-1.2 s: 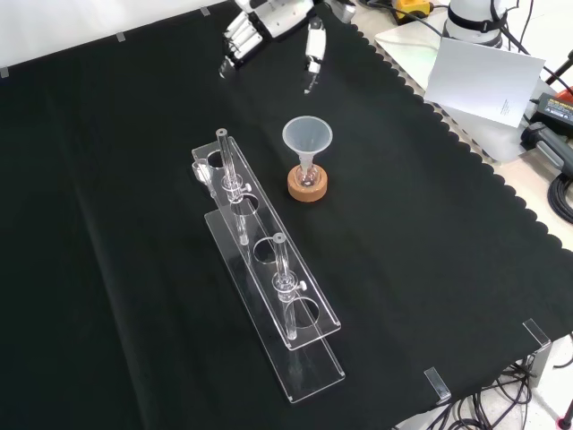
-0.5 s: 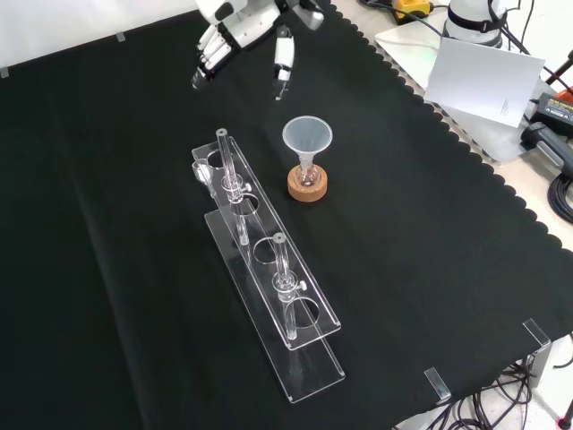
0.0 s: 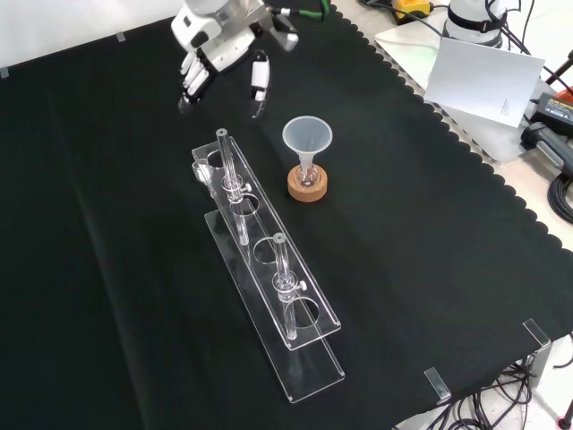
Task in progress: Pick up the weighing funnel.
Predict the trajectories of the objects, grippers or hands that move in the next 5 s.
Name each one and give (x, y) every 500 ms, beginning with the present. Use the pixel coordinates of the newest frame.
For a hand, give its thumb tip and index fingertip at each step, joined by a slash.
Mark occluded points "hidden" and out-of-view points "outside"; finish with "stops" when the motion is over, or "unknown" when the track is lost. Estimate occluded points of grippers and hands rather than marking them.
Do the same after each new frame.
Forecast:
white five-fingered robot hand: (254, 116)/(183, 111) (248, 136)/(180, 133) (241, 155)/(178, 155) (236, 165)/(175, 166) (233, 168)/(172, 168) (230, 170)/(173, 172) (228, 173)/(174, 176) (227, 172)/(176, 176) (221, 173)/(192, 175) stops

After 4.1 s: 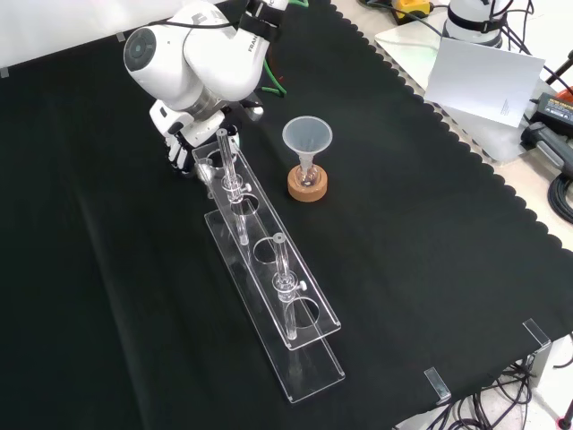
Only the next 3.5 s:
small glass weighing funnel: (207, 176) (206, 176) (206, 176) (206, 175) (208, 172) (208, 164) (206, 140) (204, 115)
white five-fingered robot hand: (220, 173)/(195, 175) (220, 173)/(195, 175) (220, 174)/(195, 176) (220, 173)/(195, 176) (222, 170)/(196, 172) (223, 163)/(198, 164) (223, 140)/(196, 140) (223, 117)/(195, 115)

